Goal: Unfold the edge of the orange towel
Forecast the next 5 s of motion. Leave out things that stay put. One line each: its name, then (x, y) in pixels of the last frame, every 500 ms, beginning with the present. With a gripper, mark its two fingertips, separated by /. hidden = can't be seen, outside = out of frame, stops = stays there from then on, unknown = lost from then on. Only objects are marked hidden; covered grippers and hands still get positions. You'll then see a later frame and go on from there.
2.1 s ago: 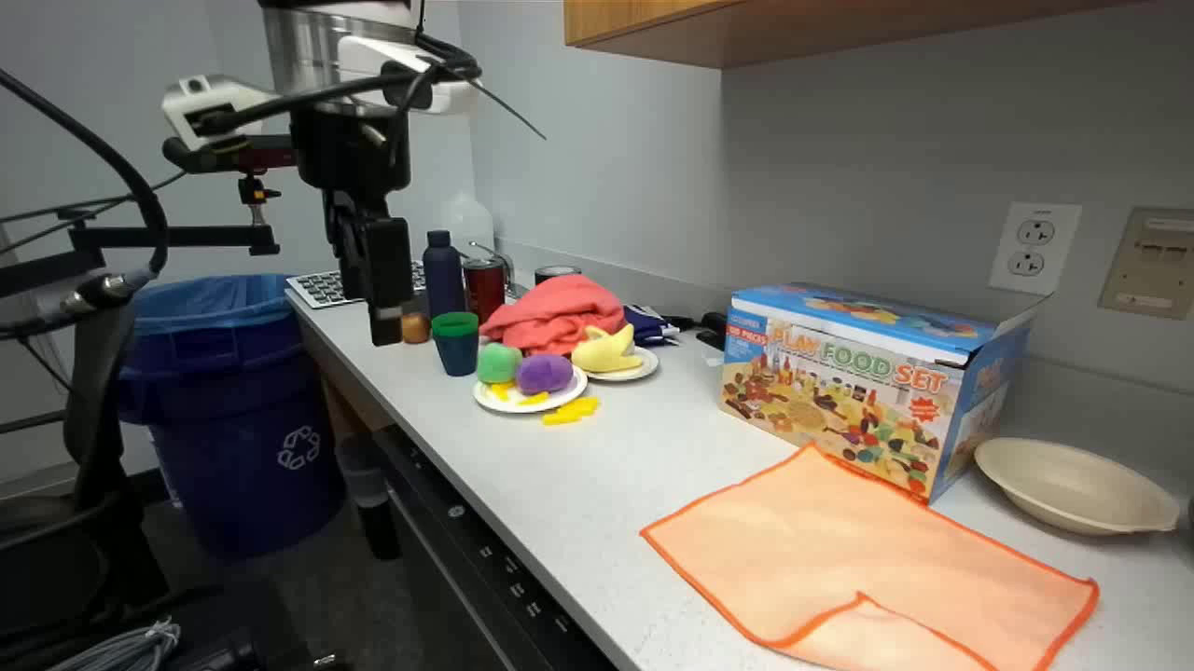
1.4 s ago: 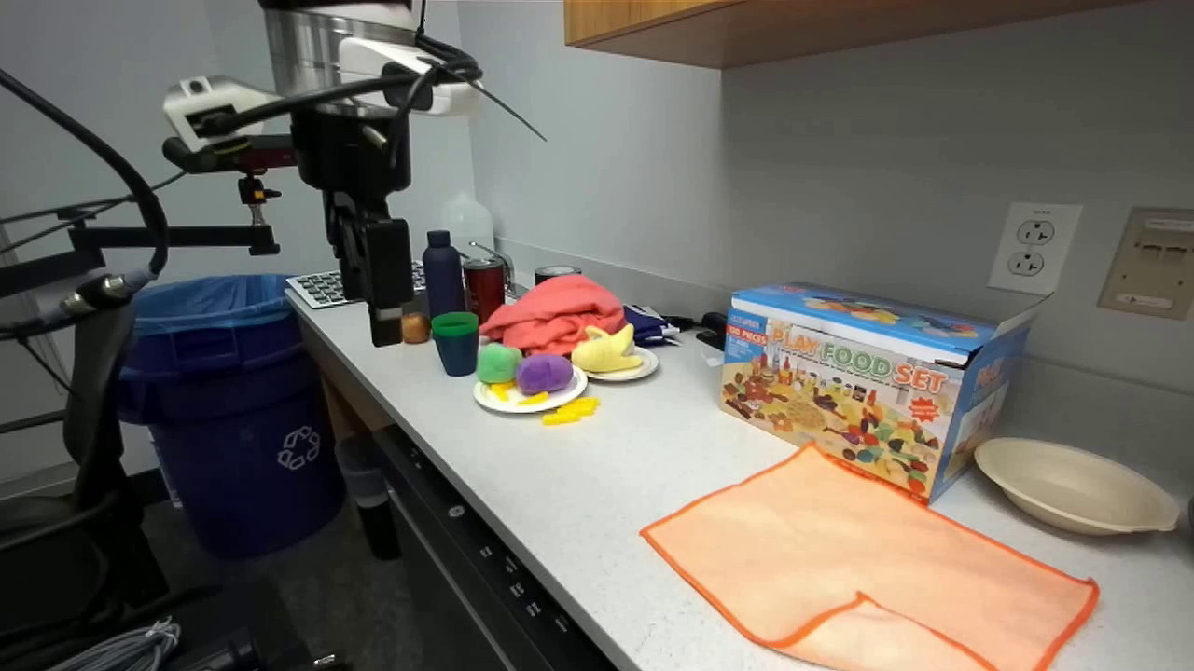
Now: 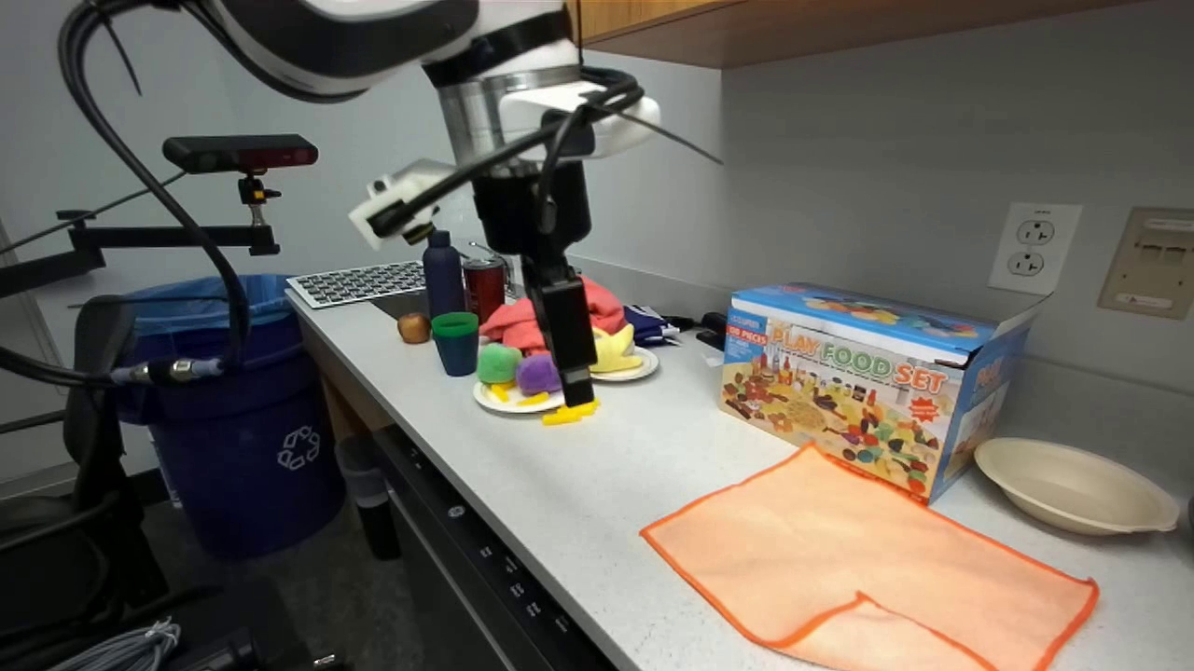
gripper: (582, 401)/(561, 350) (623, 429)/(601, 373) (673, 476)/(655, 407) (816, 519)/(778, 438) (896, 585)/(845, 496) (886, 582)/(837, 496) (885, 593)/(835, 509) (927, 659)/(873, 569) outside/(884, 583) outside/(899, 619) (935, 651)/(927, 633)

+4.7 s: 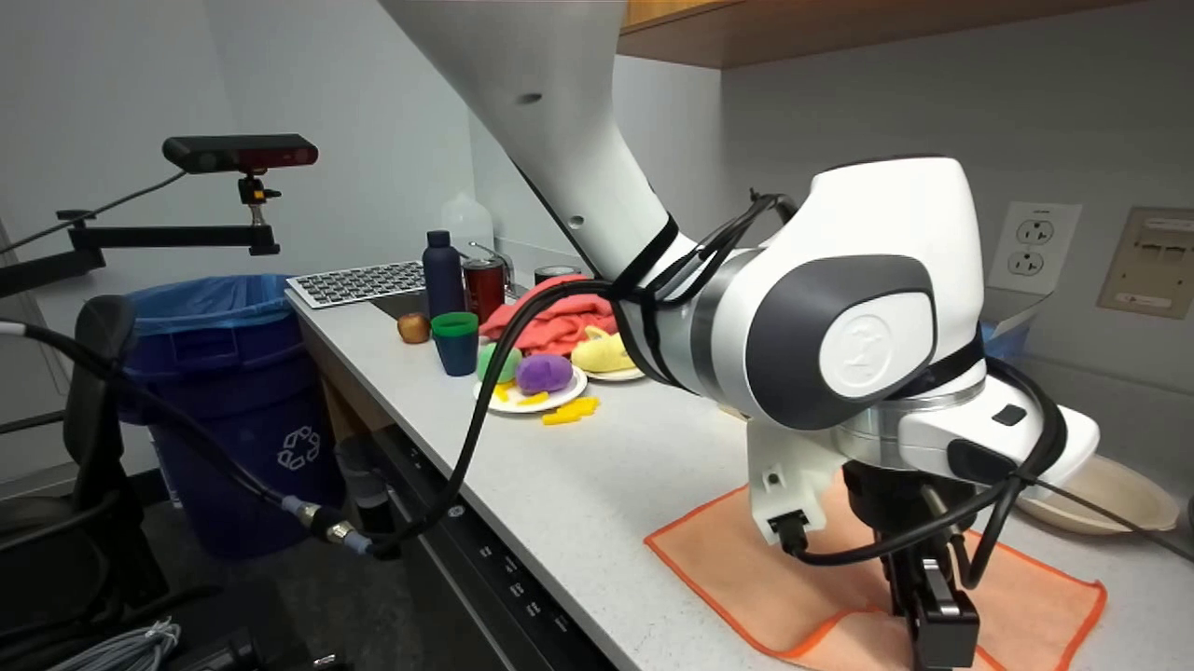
orange towel: (875, 572) (881, 574) (887, 576) (912, 590) (927, 616) (923, 621) (923, 621) (923, 621) (923, 621) (915, 612) (914, 611)
gripper: outside/(909, 624) (936, 645)/(935, 641) (945, 651)/(944, 648) (1001, 577)/(1000, 573) outside/(1028, 661) outside/(1016, 617) outside/(1076, 586) outside/(1065, 633) outside (936, 634)/(935, 633) (966, 649)/(965, 648)

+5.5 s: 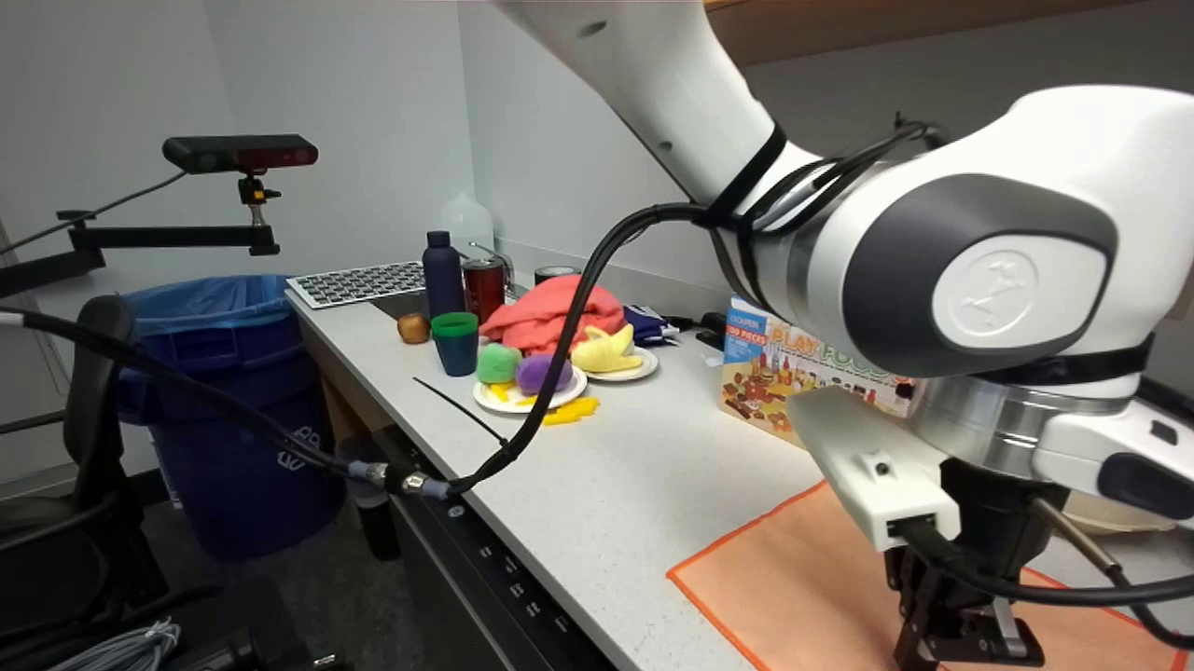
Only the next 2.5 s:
gripper: outside (875, 667)/(875, 666) outside outside (940, 641)/(939, 640) (891, 510)/(874, 484)

